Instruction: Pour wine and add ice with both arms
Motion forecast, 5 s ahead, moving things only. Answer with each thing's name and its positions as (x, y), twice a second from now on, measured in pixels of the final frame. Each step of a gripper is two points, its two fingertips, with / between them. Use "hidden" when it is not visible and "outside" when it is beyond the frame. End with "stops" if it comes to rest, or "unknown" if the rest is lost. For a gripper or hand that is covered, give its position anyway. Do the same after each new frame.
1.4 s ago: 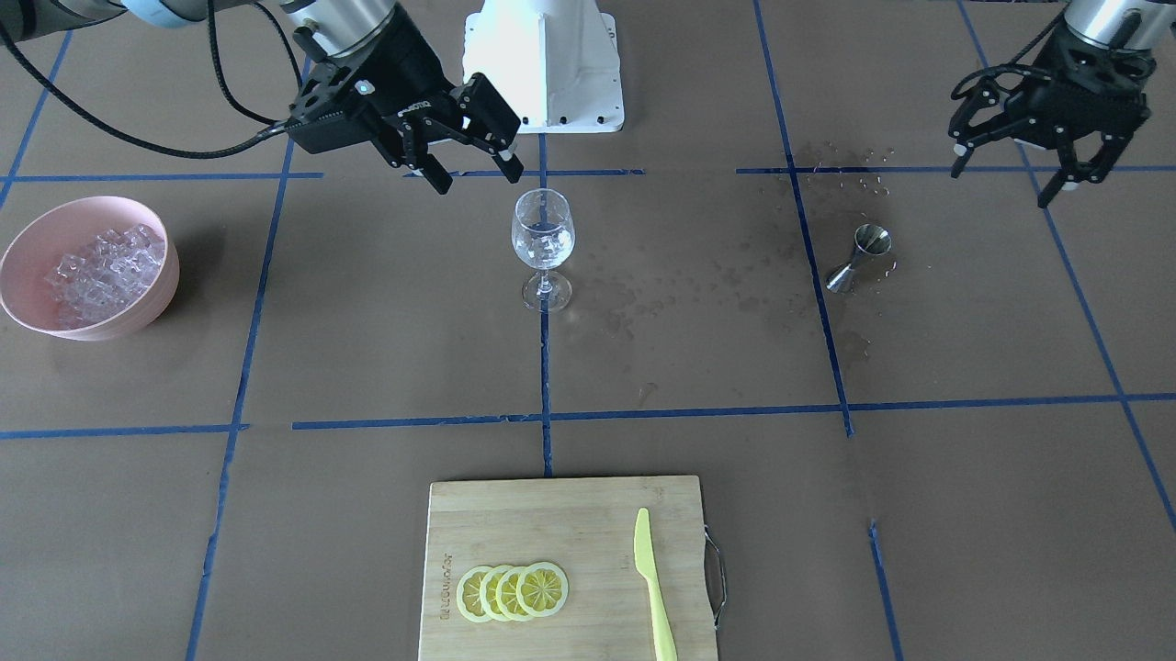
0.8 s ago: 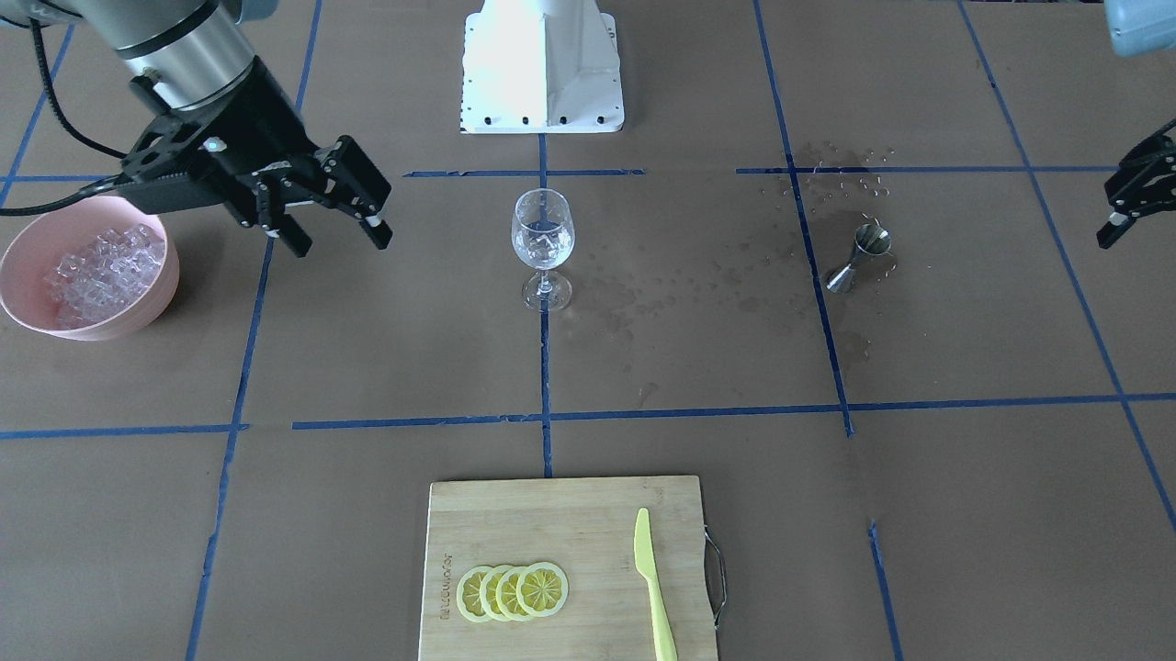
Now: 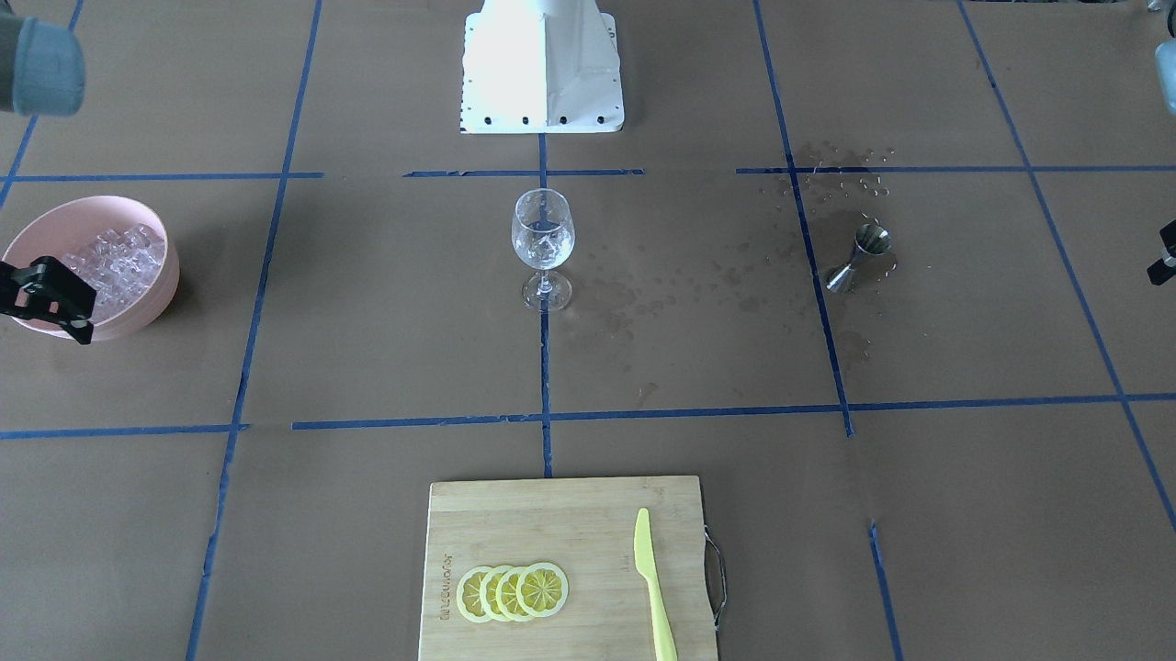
robot's left gripper: outside/(1157, 277) outside/(1158, 267) outside outside outside outside stops
robot's right gripper: (97, 336)/outside outside outside outside outside outside outside outside stops

